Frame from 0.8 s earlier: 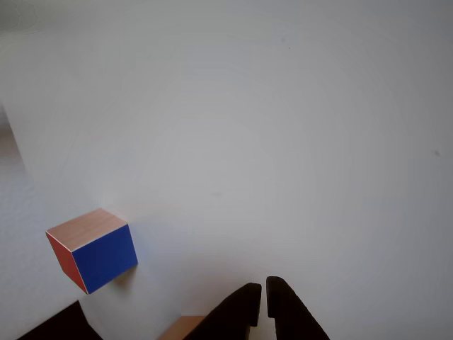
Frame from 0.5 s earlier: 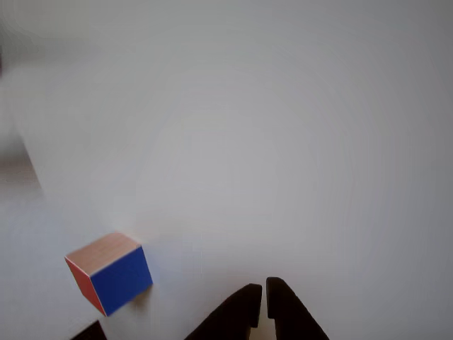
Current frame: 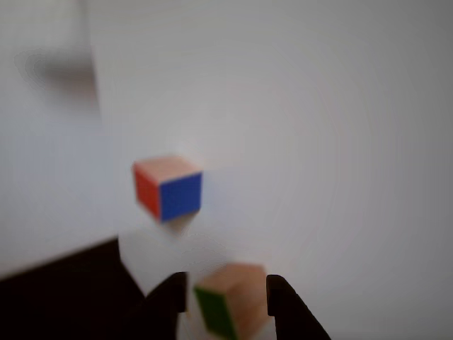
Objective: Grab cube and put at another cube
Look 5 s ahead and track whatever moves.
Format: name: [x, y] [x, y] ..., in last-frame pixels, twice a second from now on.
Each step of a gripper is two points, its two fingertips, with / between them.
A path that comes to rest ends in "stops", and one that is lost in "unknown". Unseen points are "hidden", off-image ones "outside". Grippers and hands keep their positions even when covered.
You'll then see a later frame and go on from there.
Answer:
wooden cube with green face: [232, 301] [190, 240] [187, 228] [182, 236] [167, 252] [164, 263] [189, 258] stops
black robot gripper: [181, 273]/[273, 276] [101, 278]/[275, 273] [65, 287]/[275, 273] [37, 294]/[275, 273] [59, 289]/[275, 273] [86, 283]/[275, 273] [113, 278]/[275, 273] stops

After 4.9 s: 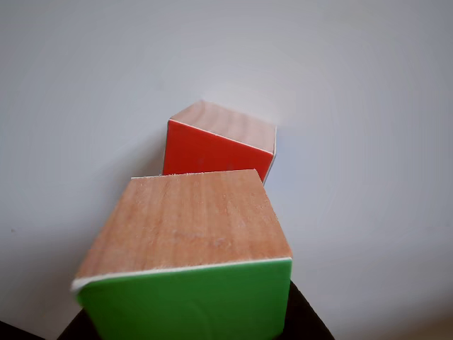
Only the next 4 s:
wooden cube with green face: [188, 258] [188, 258] [188, 258] [188, 259] [175, 259] [183, 194] [213, 133] [194, 165] [115, 240]
black robot gripper: [113, 278]/[275, 273] [113, 278]/[275, 273] [113, 278]/[275, 273] [113, 278]/[274, 273] [97, 280]/[273, 273] [40, 300]/[273, 273] [18, 306]/[273, 273] [125, 288]/[273, 275] [243, 281]/[273, 277]

